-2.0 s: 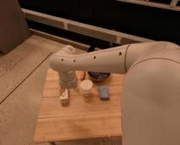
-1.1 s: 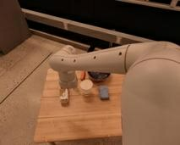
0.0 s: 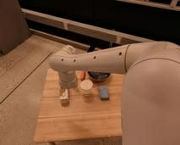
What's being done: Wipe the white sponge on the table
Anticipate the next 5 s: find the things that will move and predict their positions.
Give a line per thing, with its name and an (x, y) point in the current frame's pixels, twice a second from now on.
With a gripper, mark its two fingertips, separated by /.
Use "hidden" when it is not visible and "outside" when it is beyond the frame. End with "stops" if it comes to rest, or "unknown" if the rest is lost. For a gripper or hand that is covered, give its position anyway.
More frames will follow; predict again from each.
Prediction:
robot's right gripper: (62, 95)/(80, 93) (60, 85)/(77, 82) (72, 79)/(89, 77) (86, 83)/(104, 83) (88, 82)/(106, 82) (98, 79)/(116, 80) (102, 83)/(119, 84) (105, 85)/(120, 84) (101, 88)/(116, 86) (101, 90)/(114, 87) (100, 90)/(113, 87)

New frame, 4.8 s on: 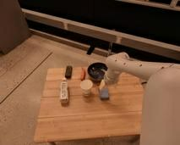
blue-gray sponge: (104, 93) (104, 93) (104, 93) (104, 93) (104, 93) (102, 93) (100, 95) (104, 97) (109, 97) (106, 91) (100, 91)
robot's right gripper: (100, 90)/(113, 87) (100, 90)/(113, 87) (100, 89)/(113, 86) (97, 90)/(110, 87) (98, 91)/(106, 90) (101, 90)/(102, 90) (96, 92)/(97, 92) (103, 94)/(104, 94) (109, 94)/(110, 94) (106, 87)/(107, 86) (96, 89)/(96, 88)

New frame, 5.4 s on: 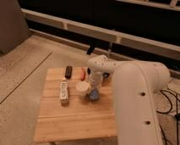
blue-gray sponge: (94, 94) (102, 100) (107, 100) (111, 97) (110, 95) (103, 93) (96, 93) (95, 97) (99, 101) (104, 101) (109, 98)
robot's right gripper: (93, 91)/(94, 91) (102, 97)/(103, 97) (106, 97)/(107, 97) (111, 95)/(112, 94) (109, 92)/(110, 92) (103, 90)/(104, 90) (92, 90)/(93, 90) (93, 96)/(94, 95) (97, 98)/(98, 98) (104, 98)/(105, 98) (109, 95)/(110, 95)

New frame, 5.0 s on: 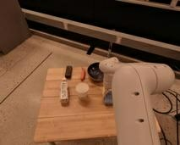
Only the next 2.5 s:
blue-gray sponge: (109, 98) (103, 93) (103, 94) (102, 95) (102, 93) (101, 93)
robot's right gripper: (109, 95)/(110, 95) (102, 89)/(103, 89) (96, 93)/(100, 91) (96, 93)/(109, 90) (92, 92)/(107, 88) (90, 89)/(106, 84)

